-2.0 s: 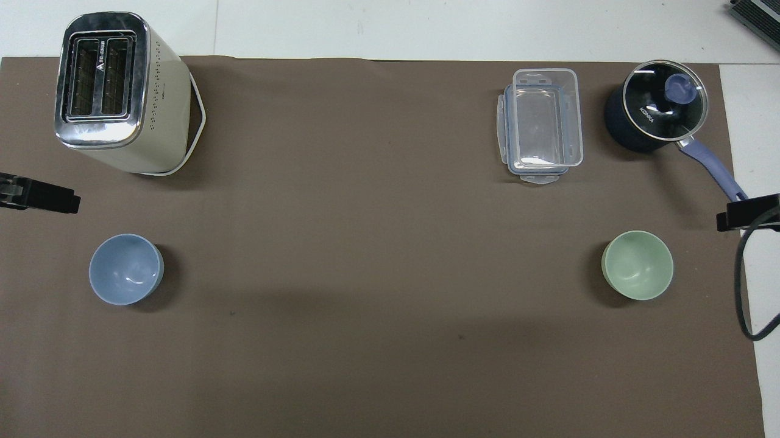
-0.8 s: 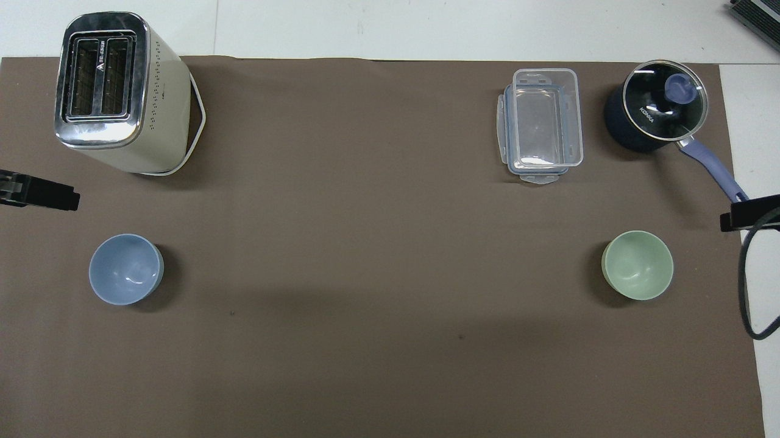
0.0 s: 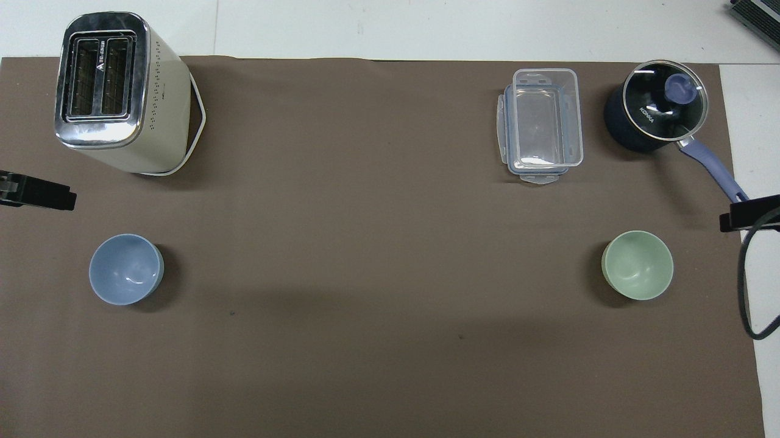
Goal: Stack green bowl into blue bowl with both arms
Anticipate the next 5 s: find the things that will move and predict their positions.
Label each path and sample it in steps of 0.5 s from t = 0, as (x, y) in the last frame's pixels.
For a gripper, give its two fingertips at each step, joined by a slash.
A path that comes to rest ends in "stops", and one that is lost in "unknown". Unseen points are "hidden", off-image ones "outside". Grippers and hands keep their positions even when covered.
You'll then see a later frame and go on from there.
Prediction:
robot's left gripper: (67, 200)/outside (66, 200)/outside (66, 199)/outside (59, 199)/outside (48, 194)/outside (48, 194)/outside (56, 197)/outside (81, 206)/(22, 205) (72, 226)/(23, 225) (77, 246)/(36, 245) (106, 257)/(69, 258)

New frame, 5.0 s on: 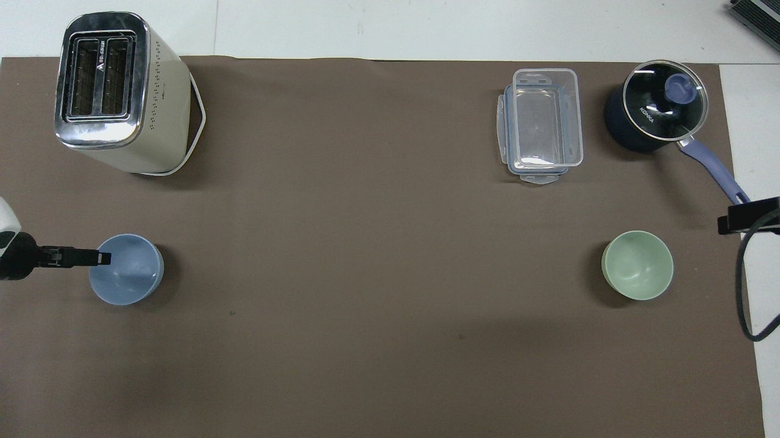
blue bowl: (126, 269) (126, 269) (126, 269) (128, 266) (141, 257) (251, 249) (375, 277) (411, 297) stops
robot's left gripper: (105, 257)/(68, 257) (114, 256)/(81, 256) (112, 258)/(91, 259) (100, 262)/(99, 262) (109, 255)/(107, 255) (223, 243)/(221, 244) (351, 282)/(350, 282) (381, 298)/(376, 298) (386, 271)/(345, 277) (267, 223)/(218, 222) (153, 181)/(93, 174)
robot's right gripper: outside/(720, 222) outside/(720, 222) outside/(719, 222) outside/(719, 223) outside/(719, 223) outside/(719, 223) outside/(719, 223) outside/(719, 223) (768, 222)/(702, 221) (742, 232)/(691, 238) (693, 254)/(650, 260)

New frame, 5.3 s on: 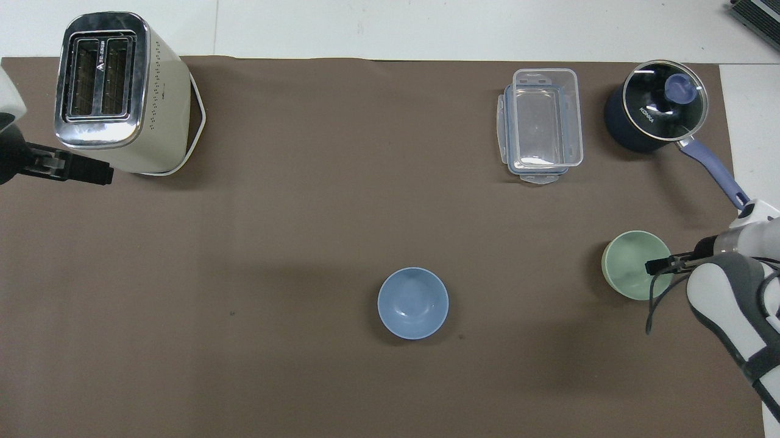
green bowl: (637, 265) (634, 265) (649, 259) (611, 245) (514, 246) (425, 285) (415, 299) stops
robot's right gripper: (686, 259)/(646, 265) (662, 262)/(652, 263) (682, 253)/(680, 254) (665, 230)/(663, 230) (544, 243)/(541, 243) (461, 281)/(459, 281) (449, 297)/(446, 297) (444, 300)/(442, 300) (444, 298)/(441, 298) (451, 298)/(434, 299) (484, 275)/(438, 273)

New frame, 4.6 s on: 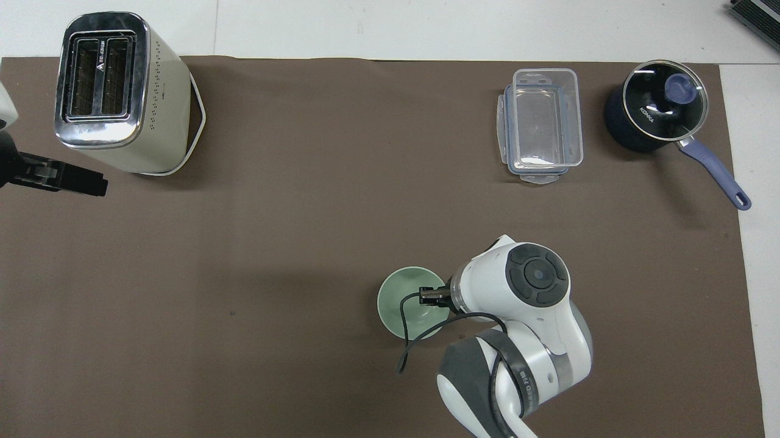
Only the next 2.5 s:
robot's left gripper: (99, 186)/(33, 175) (99, 186)/(33, 175) (99, 186)/(33, 175) (79, 187)/(11, 178) stops
robot's right gripper: (455, 298)/(431, 298) (504, 263)/(455, 260) (625, 219)/(567, 209) (722, 213)/(653, 201) (768, 218)/(697, 204) outside/(721, 214)

